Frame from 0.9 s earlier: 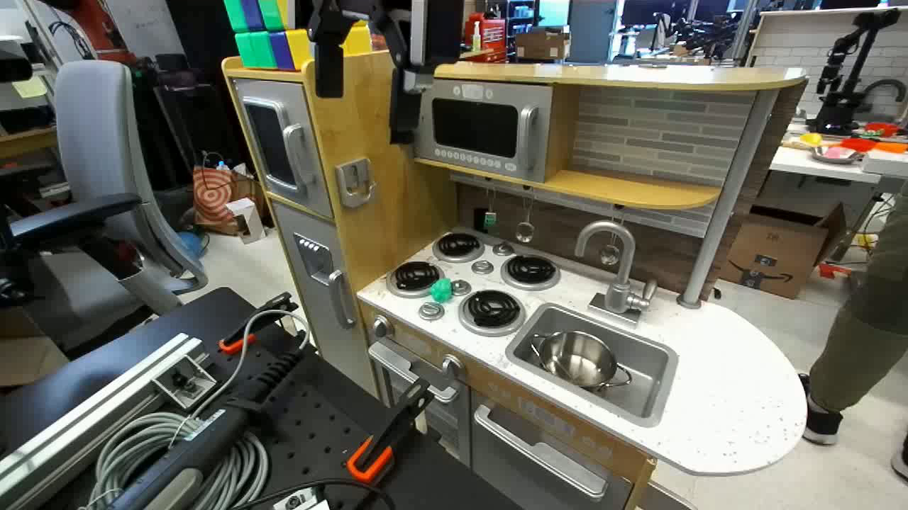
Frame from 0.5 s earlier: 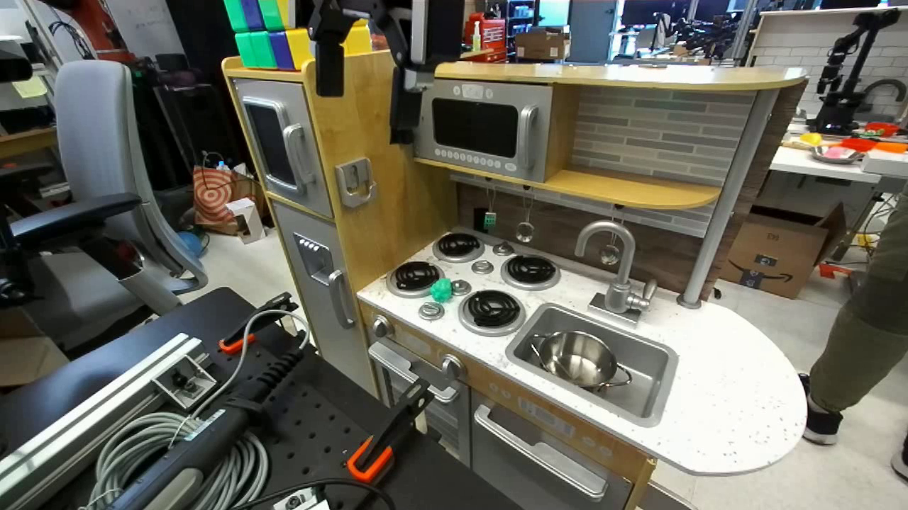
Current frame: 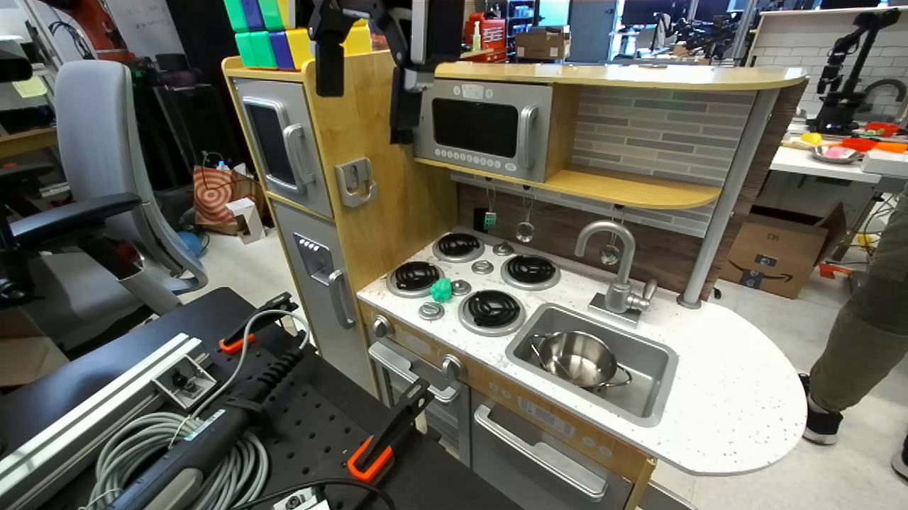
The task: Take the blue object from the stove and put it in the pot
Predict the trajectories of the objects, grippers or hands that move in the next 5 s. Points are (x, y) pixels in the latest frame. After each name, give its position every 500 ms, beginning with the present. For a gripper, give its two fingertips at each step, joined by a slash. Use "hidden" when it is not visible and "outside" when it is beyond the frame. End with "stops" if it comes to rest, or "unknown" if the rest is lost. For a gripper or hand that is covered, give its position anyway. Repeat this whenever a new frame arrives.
gripper: (405, 127)/(335, 99) (418, 125)/(354, 95) (521, 143)/(464, 124) (527, 164)/(472, 146) (526, 170)/(469, 156) (485, 222)/(429, 217) (456, 258)/(410, 254) (467, 266)/(426, 260) (472, 267)/(432, 261) (465, 277)/(427, 271) (465, 282)/(426, 274)

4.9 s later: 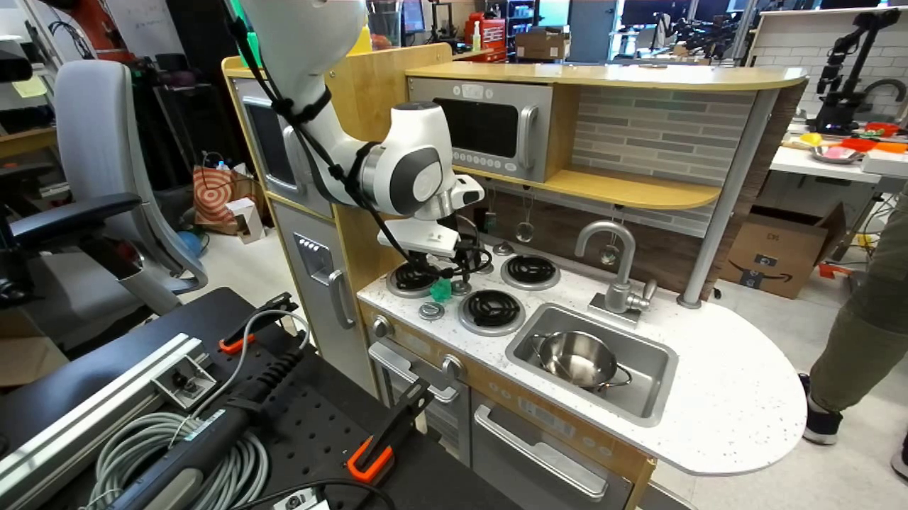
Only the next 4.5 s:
teal toy grapes: (441, 290) (441, 290) (441, 290) (443, 285) (464, 279) (536, 301) (568, 320) (569, 336) (589, 370) (570, 367)
gripper: (466, 279)/(427, 272) (462, 284)/(424, 275) (457, 295)/(423, 289) (454, 298)/(441, 296) (466, 283)/(462, 282) (547, 319)/(544, 318) (586, 346)/(582, 345) (583, 366)/(576, 363) (607, 349)/(576, 337) (598, 343)/(553, 330)

